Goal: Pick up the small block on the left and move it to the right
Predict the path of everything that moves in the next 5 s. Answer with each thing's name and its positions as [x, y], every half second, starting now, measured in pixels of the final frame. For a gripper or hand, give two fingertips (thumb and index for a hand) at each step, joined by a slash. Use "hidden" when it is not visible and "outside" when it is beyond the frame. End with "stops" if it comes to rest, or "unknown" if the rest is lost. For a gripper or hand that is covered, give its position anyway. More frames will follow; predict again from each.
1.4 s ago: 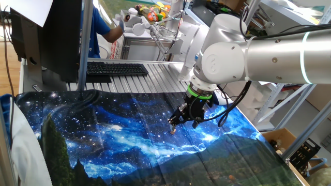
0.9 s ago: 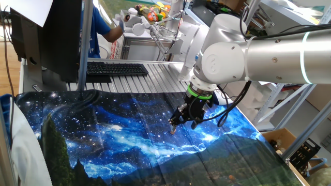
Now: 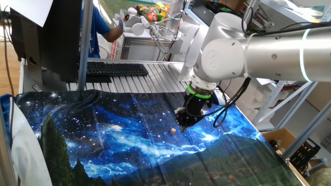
black robot gripper: [182, 132]/[183, 132] [181, 132]/[182, 132] [181, 132]/[182, 133] [181, 132]/[182, 133] [180, 128]/[181, 129] [178, 124]/[179, 125] [179, 117]/[180, 117] [179, 110]/[180, 110] [179, 105]/[180, 106] stops

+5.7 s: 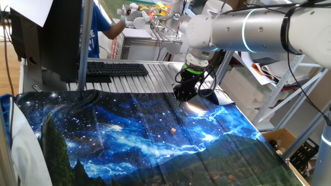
white-gloved human hand: [126, 13]/[129, 11] [126, 14]/[129, 11] [126, 12]/[130, 9] [128, 8]/[131, 5] [131, 4]/[134, 1] [133, 3]/[136, 1] [134, 3]/[137, 1] [135, 3]/[138, 1] [136, 3]/[139, 1] [136, 5]/[139, 2] [136, 6]/[139, 4]

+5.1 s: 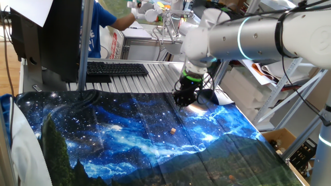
black robot gripper: [178, 111]/[179, 112] [176, 116]/[177, 116] [174, 118]/[175, 119] [173, 122]/[174, 122] [173, 124]/[174, 124] [173, 125]/[174, 125] [172, 125]/[175, 126] [171, 125]/[177, 127] [170, 126]/[179, 127] [170, 127]/[179, 129] [169, 128]/[178, 130]
white-gloved human hand: [136, 7]/[139, 4] [135, 11]/[138, 8] [133, 13]/[137, 11] [134, 17]/[137, 14] [134, 18]/[137, 16] [134, 19]/[137, 17] [134, 20]/[137, 17] [134, 21]/[137, 18] [134, 22]/[137, 19] stops

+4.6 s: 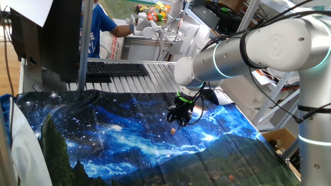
small wooden block: [173, 131] [173, 131] [173, 131] [173, 131] [173, 131] [173, 130] [173, 128] [174, 124] [177, 116] [178, 114] [178, 114]
black robot gripper: [170, 127]/[179, 129] [169, 129]/[178, 131] [170, 130]/[176, 131] [171, 130]/[175, 132] [171, 130]/[176, 132] [171, 129]/[176, 130] [172, 127]/[176, 128] [173, 123]/[177, 124] [175, 115]/[179, 116] [176, 112]/[180, 114] [176, 112]/[180, 114]
white-gloved human hand: [134, 23]/[137, 20] [134, 24]/[137, 21] [134, 24]/[137, 21] [134, 24]/[137, 22] [134, 24]/[137, 22] [134, 23]/[137, 20] [134, 21]/[137, 18] [135, 16]/[138, 14] [135, 10]/[138, 7] stops

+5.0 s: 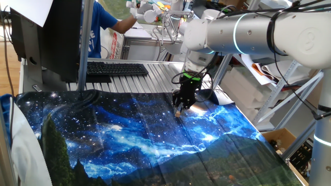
small wooden block: [178, 114] [178, 114] [178, 114] [177, 115] [166, 115] [162, 117] [160, 118] [167, 128] [171, 134] stops
black robot gripper: [176, 112]/[180, 114] [176, 112]/[180, 114] [177, 112]/[181, 114] [175, 113]/[179, 115] [165, 113]/[169, 115] [160, 115]/[164, 117] [159, 116]/[163, 118] [157, 115]/[164, 118] [153, 114]/[167, 118] stops
white-gloved human hand: [136, 8]/[139, 5] [139, 10]/[142, 8] [147, 13]/[150, 10] [145, 14]/[148, 11] [137, 11]/[140, 9] [134, 11]/[137, 9] stops

